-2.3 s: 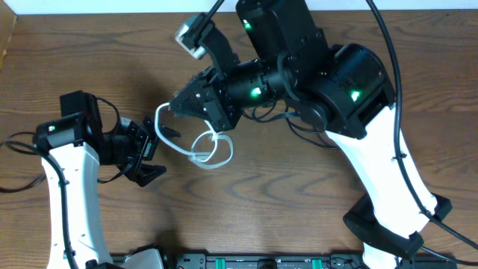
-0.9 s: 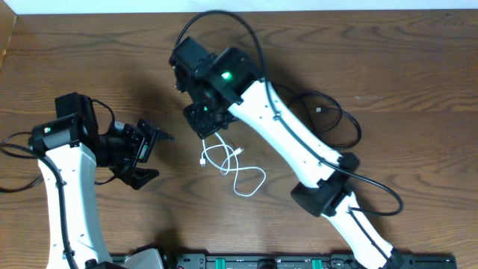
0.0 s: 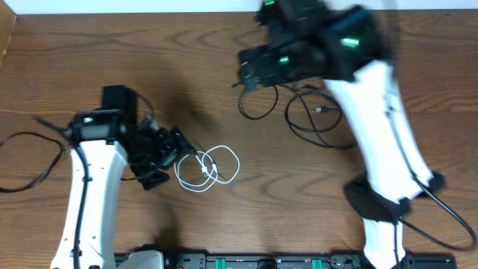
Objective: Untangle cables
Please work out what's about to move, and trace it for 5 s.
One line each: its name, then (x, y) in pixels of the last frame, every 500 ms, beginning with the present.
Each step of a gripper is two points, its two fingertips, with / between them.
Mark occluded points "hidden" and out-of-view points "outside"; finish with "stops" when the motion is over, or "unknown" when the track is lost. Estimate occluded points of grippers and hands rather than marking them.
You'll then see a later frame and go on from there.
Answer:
white cable: (207, 169) (207, 169) (207, 169) (207, 169) (207, 169) (207, 169) (208, 167) (210, 161) (213, 151) (217, 145) (212, 169)
left gripper: (196, 152)/(169, 178) (207, 156)/(179, 178) (219, 159)/(189, 178) (225, 163)/(193, 176) (221, 165)/(189, 171) (219, 160)/(196, 165) (215, 158)/(206, 162) (214, 153)/(207, 157) (213, 142)/(206, 146) (210, 139)/(203, 143) (223, 156)/(205, 160)
right gripper: (240, 60)/(245, 85) (267, 49)/(270, 70) (293, 38)/(294, 55) (309, 31)/(309, 46) stops

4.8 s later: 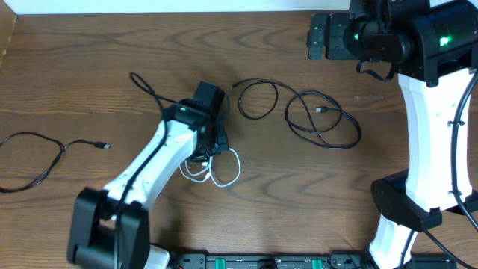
white cable: (210, 167) (215, 172) (220, 175) (221, 176) (221, 176) (221, 176) (225, 178) (227, 180) (229, 179) (226, 175) (220, 170)
left gripper: (213, 154)/(205, 157) (238, 160)/(205, 164) (246, 169)/(212, 172) (236, 168)/(221, 170) (244, 170)/(216, 172) (247, 172)/(214, 173) (253, 175)/(219, 176) (256, 178)/(223, 177) (260, 175)/(227, 175) (255, 169)/(228, 169) (244, 162)/(228, 162)

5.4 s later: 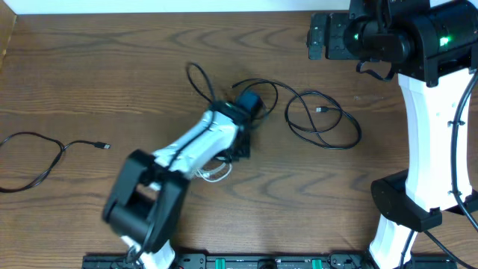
white cable: (216, 166) (184, 135) (151, 103) (99, 60) (67, 84) (60, 87) (82, 79) (85, 92) (85, 92) (85, 90) (72, 83)
left gripper: (235, 155)/(228, 156) (197, 120)/(190, 121) (159, 84)/(152, 86) (101, 39)/(93, 40) (67, 46)/(60, 49) (50, 48)/(43, 51) (62, 51)/(36, 59) (77, 54)/(26, 69) (86, 69)/(45, 82) (86, 79)/(63, 88) (54, 61)/(48, 65)

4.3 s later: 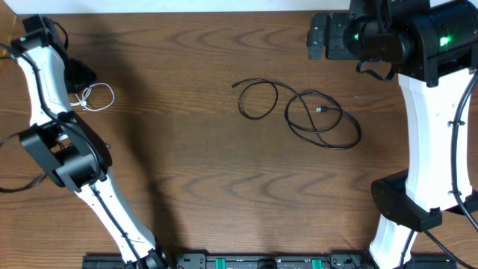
white cable: (85, 92) (84, 87) (55, 79) (41, 77) stops
left gripper: (91, 78)/(56, 90) (79, 81)/(72, 84) (41, 54)/(34, 58) (49, 59)/(31, 68) (70, 51)/(35, 74) (85, 34)/(49, 73) (149, 62)/(131, 87) (214, 91)/(212, 101) (210, 111)/(209, 121) (206, 130)/(206, 141) (203, 146)/(204, 157)
right gripper: (309, 31)/(309, 46) (309, 31)/(309, 46) (309, 31)/(309, 46) (309, 31)/(309, 46) (309, 31)/(309, 46) (309, 31)/(309, 46) (309, 31)/(309, 46) (309, 31)/(309, 46) (307, 54)/(316, 62) (304, 76)/(323, 77) (302, 97)/(328, 92)

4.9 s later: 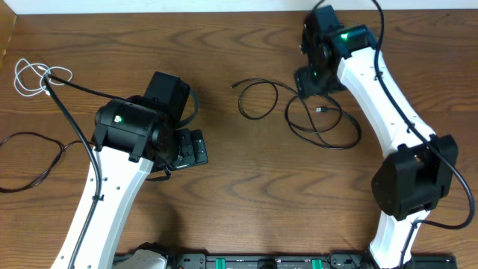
long coiled black cable: (302, 114) (302, 114) (302, 114) (302, 114) (303, 110) (314, 85) (327, 72) (326, 85) (335, 97) (344, 108) (350, 116)
right gripper: (302, 94)/(329, 90) (301, 107)/(327, 103) (301, 118)/(325, 115) (304, 119)/(320, 117) (307, 111)/(317, 109) (327, 65)/(334, 65) (339, 40)/(345, 43) (325, 48)/(332, 51) (335, 65)/(343, 67) (346, 82)/(355, 83) (351, 98)/(366, 99)

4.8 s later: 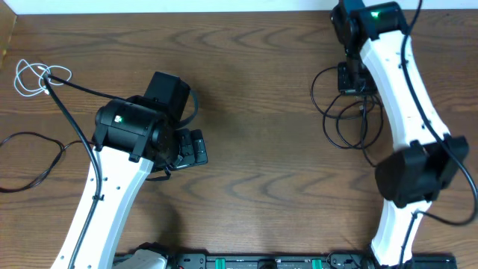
long coiled black cable: (350, 115) (351, 117) (352, 119) (345, 113) (329, 90) (311, 70) (302, 78) (302, 87) (301, 87) (294, 80) (283, 62)
right gripper: (352, 93)/(361, 93) (350, 105)/(372, 109) (348, 118)/(382, 126) (350, 120)/(378, 127) (341, 83)/(348, 85) (317, 49)/(325, 50) (307, 73)/(328, 77) (298, 97)/(334, 102) (293, 107)/(317, 108) (287, 100)/(300, 97) (278, 69)/(289, 68)

